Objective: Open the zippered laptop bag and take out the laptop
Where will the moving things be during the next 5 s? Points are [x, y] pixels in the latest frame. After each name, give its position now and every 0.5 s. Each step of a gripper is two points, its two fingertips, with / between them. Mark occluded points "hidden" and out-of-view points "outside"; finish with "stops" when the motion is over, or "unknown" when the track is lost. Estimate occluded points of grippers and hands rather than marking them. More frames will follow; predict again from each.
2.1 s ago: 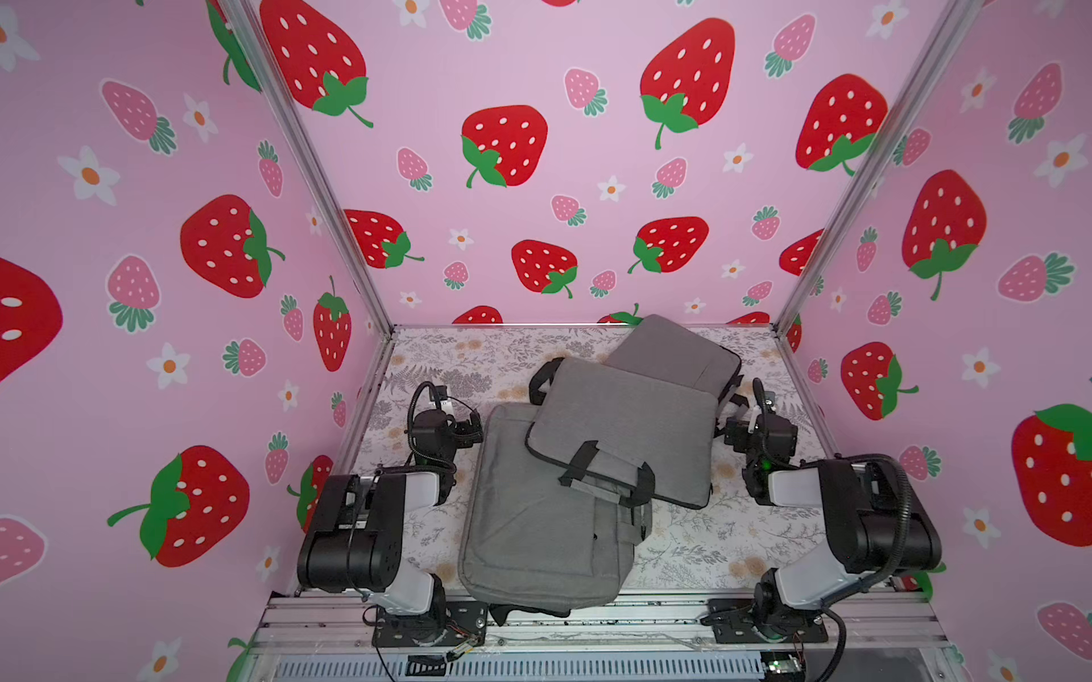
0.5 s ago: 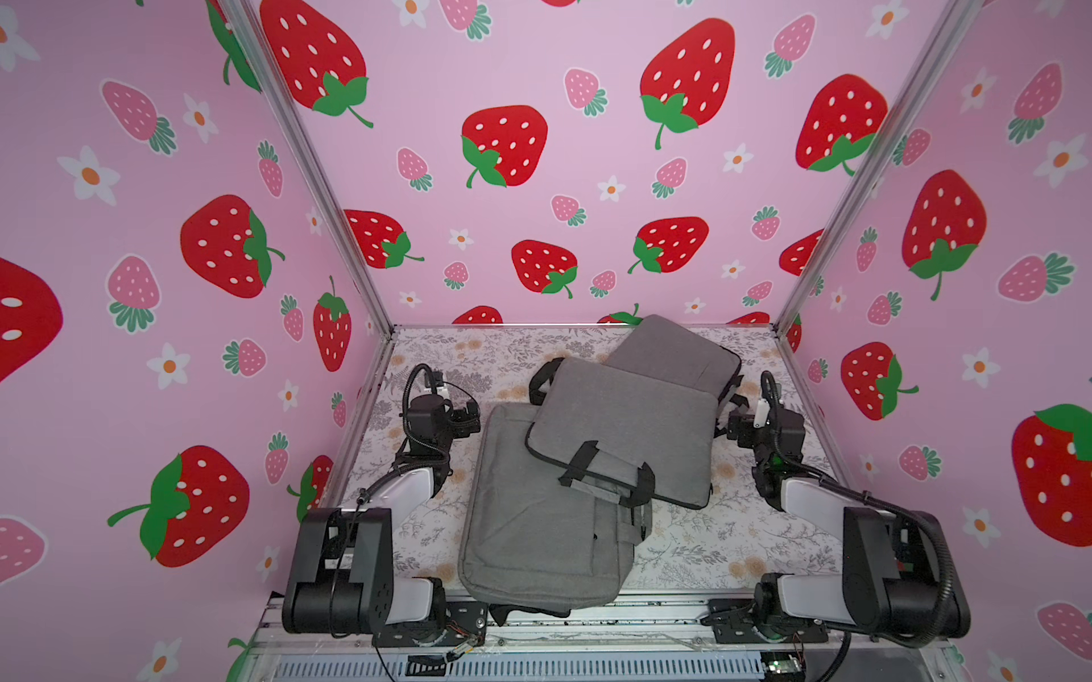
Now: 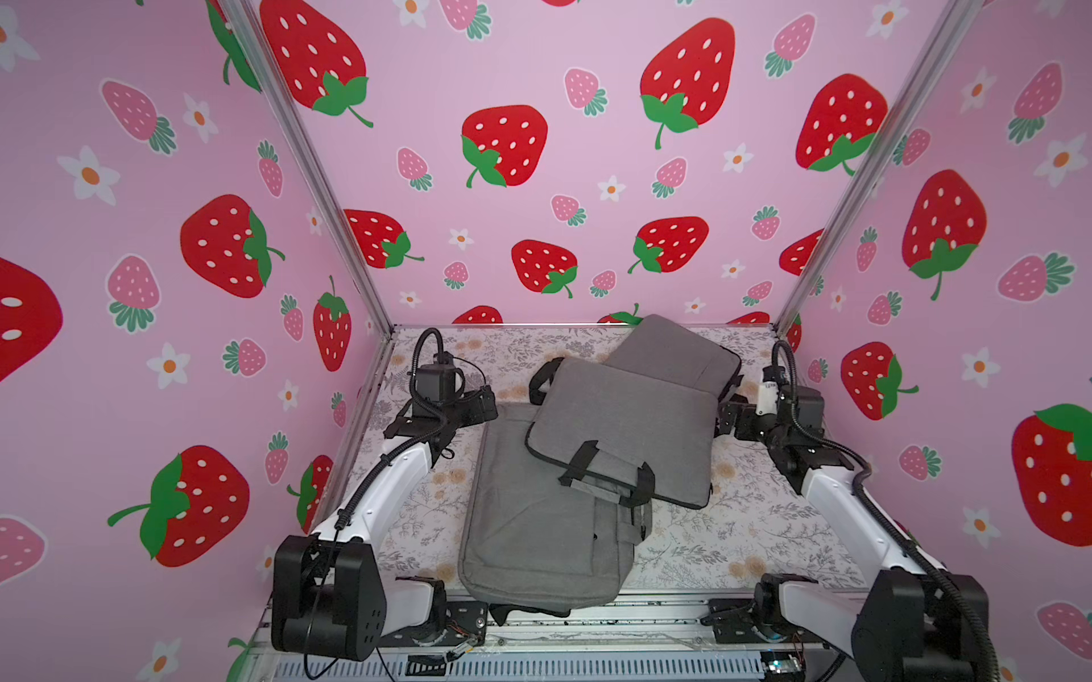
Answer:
grey laptop bag with dark handles: [626, 428] [626, 428] [625, 428] [621, 425] [606, 416] [571, 400] [566, 397] stops
robot's left gripper: [453, 406]/[492, 397] [509, 435]/[545, 428] [530, 434]/[552, 427] [539, 431]/[539, 431] [517, 416]/[518, 416] [484, 410]/[488, 408] [485, 400]/[522, 400] [563, 408]/[586, 444] [580, 424]/[585, 454] [581, 427]/[583, 440] [577, 422]/[578, 424]
robot's right gripper: [719, 407]/[761, 410] [700, 443]/[738, 455] [686, 466]/[713, 479] [694, 469]/[697, 471] [677, 434]/[679, 436] [641, 407]/[644, 408] [638, 408]/[641, 409] [636, 406]/[639, 407] [636, 406]/[638, 407] [636, 407]/[638, 408] [636, 410]/[648, 413]

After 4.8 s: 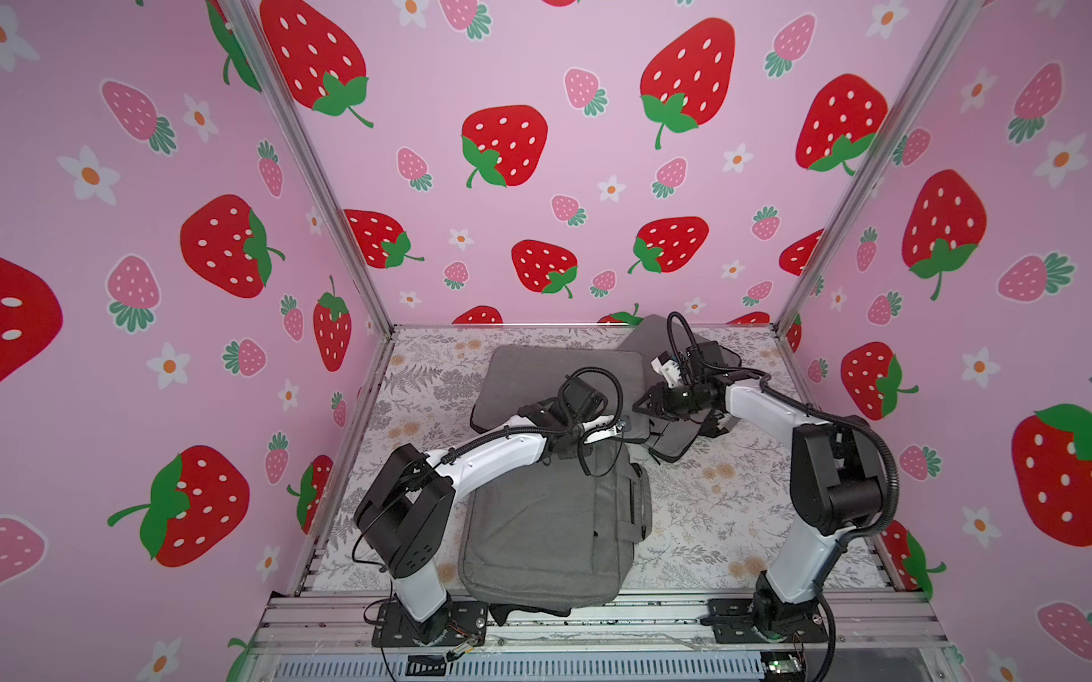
robot's right gripper: [632, 408]/[641, 411] [653, 414]/[666, 412] [648, 409]/[661, 403] [653, 412]/[665, 408] [662, 421]/[674, 418] [652, 427]/[661, 420] [634, 431]/[641, 420] [628, 433]/[632, 424] [630, 431]/[631, 426] [632, 432]/[632, 431] [636, 437]/[636, 436]

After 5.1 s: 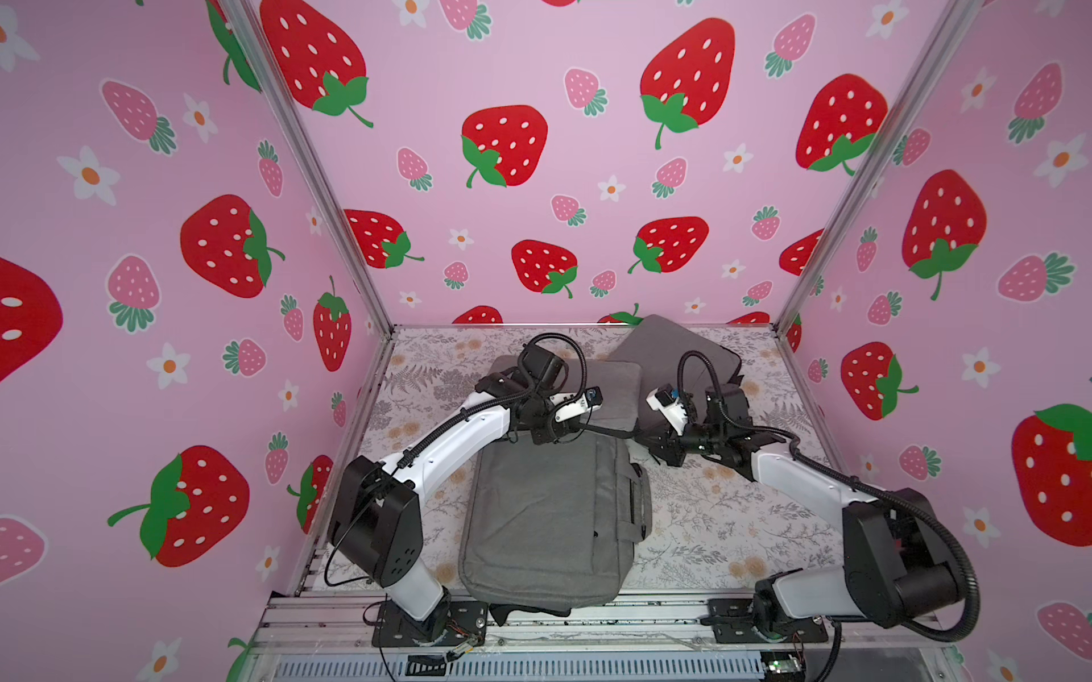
robot's left gripper: [561, 421]/[562, 424] [566, 423]/[566, 425] [570, 428]/[571, 430] [570, 428]/[571, 430] [571, 429]/[571, 431] [570, 433]/[571, 435] [568, 427]/[584, 450] [590, 447]/[613, 464] [611, 444]/[627, 453] [615, 437]/[626, 442] [618, 442]/[620, 443]
robot's right gripper: [635, 438]/[635, 437] [625, 451]/[626, 450] [616, 450]/[617, 450] [623, 457]/[638, 448] [633, 435]/[650, 444] [624, 431]/[628, 438] [623, 424]/[624, 428] stops

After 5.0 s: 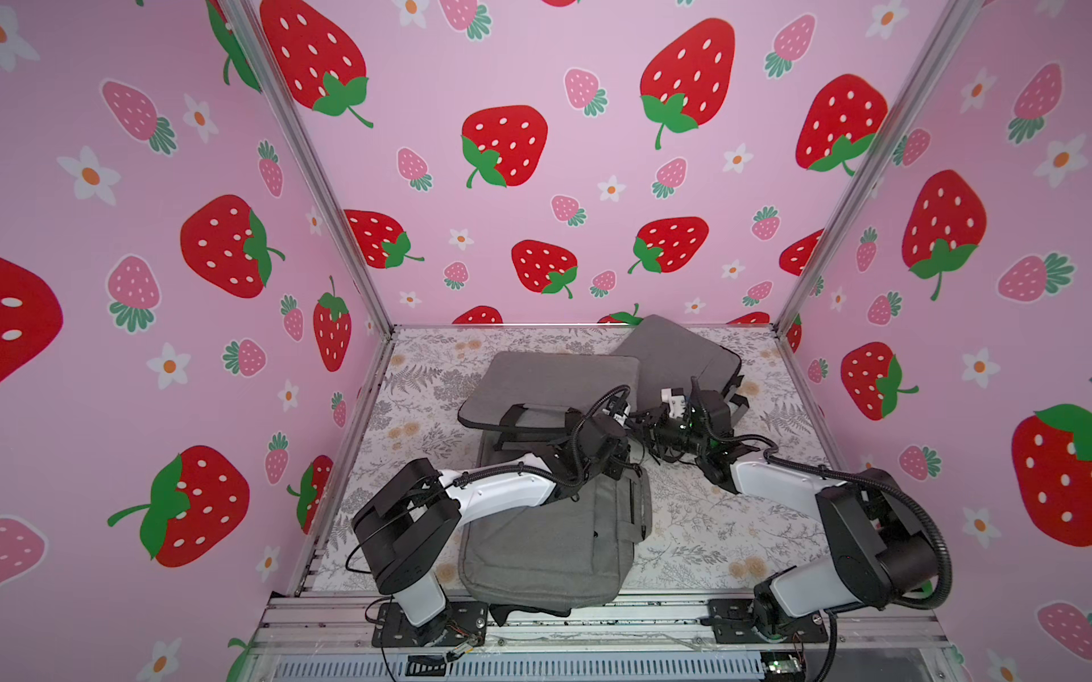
grey laptop bag with dark handles: [553, 394] [551, 394] [553, 394] [556, 394] [567, 394] [573, 394] [578, 396] stops
robot's left gripper: [618, 442]/[620, 443] [607, 443]/[610, 444] [589, 441]/[590, 441] [559, 440]/[560, 440] [520, 431]/[521, 431] [477, 428]/[478, 428] [481, 426]/[481, 426] [472, 423]/[472, 423] [474, 421]/[475, 421] [472, 403]/[482, 404] [481, 383]/[500, 391]
robot's right gripper: [620, 418]/[621, 421] [620, 418]/[621, 421] [622, 418]/[623, 421] [626, 419]/[627, 422] [632, 418]/[633, 421] [637, 420]/[639, 423] [637, 426]/[638, 429] stops

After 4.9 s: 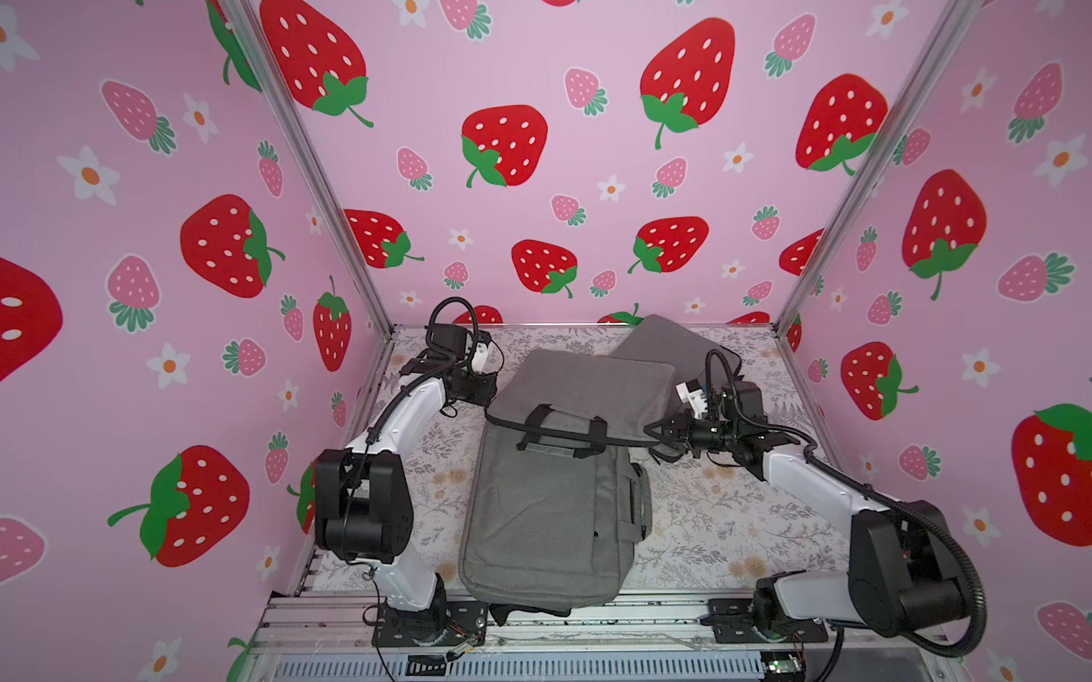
grey laptop bag with dark handles: [584, 399] [580, 397] [578, 396] [573, 392] [559, 391] [544, 397] [551, 401] stops
robot's left gripper: [476, 388]/[495, 393] [519, 414]/[531, 435] [527, 415]/[532, 435] [531, 414]/[532, 416] [531, 426]/[532, 428] [553, 443]/[554, 445] [568, 445]/[569, 446] [575, 442]/[577, 443] [582, 438]/[584, 439] [585, 434]/[587, 435] [591, 438]/[593, 438]
robot's right gripper: [644, 431]/[646, 433] [644, 423]/[645, 425] [642, 421]/[644, 422] [642, 416]/[644, 418] [635, 397]/[637, 399] [624, 388]/[628, 393] [637, 369]/[656, 385] [646, 407]/[660, 428] [614, 405]/[623, 422] [610, 391]/[616, 409] [603, 398]/[607, 414]

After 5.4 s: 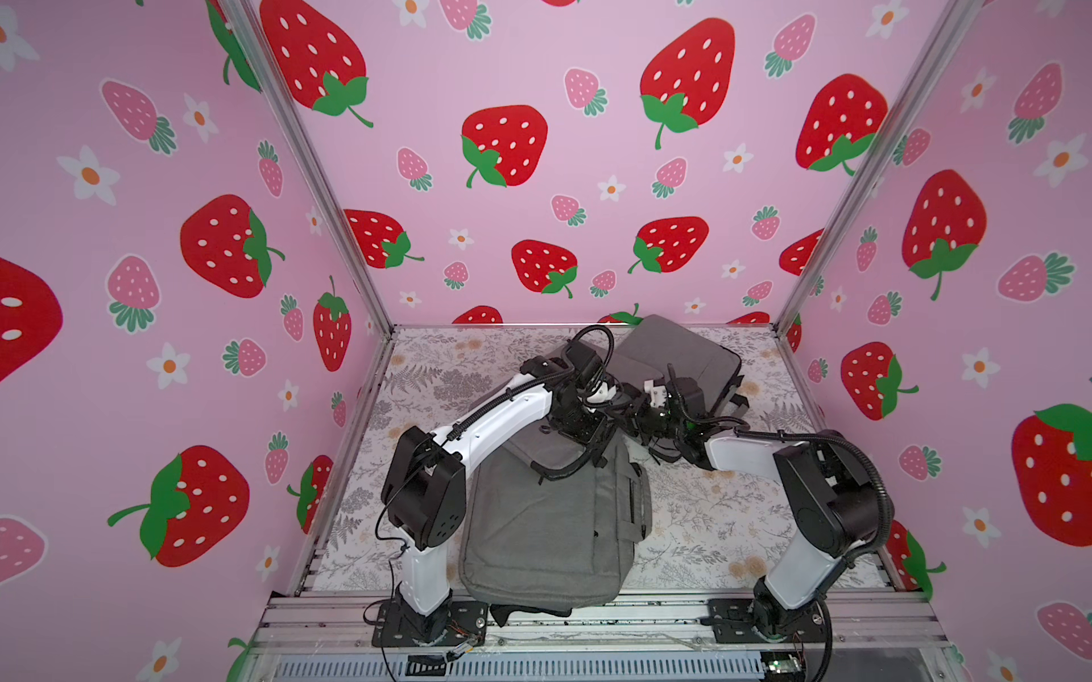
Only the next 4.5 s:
grey laptop bag with dark handles: [560, 404] [560, 404] [560, 403] [561, 401] [558, 398] [523, 392] [490, 400] [477, 403] stops
robot's left gripper: [588, 438]/[602, 445] [506, 382]/[533, 386] [462, 402]/[487, 398] [472, 411]/[489, 404] [478, 407]/[480, 406] [443, 405]/[445, 404] [405, 435]/[407, 433] [394, 451]/[410, 441] [437, 410]/[462, 404] [498, 414]/[523, 421]
robot's right gripper: [605, 411]/[606, 414] [605, 412]/[606, 414] [607, 410]/[608, 412] [608, 408]/[609, 411] [608, 403]/[609, 406] [577, 386]/[578, 388] [536, 390]/[538, 392] [517, 381]/[519, 383] stops

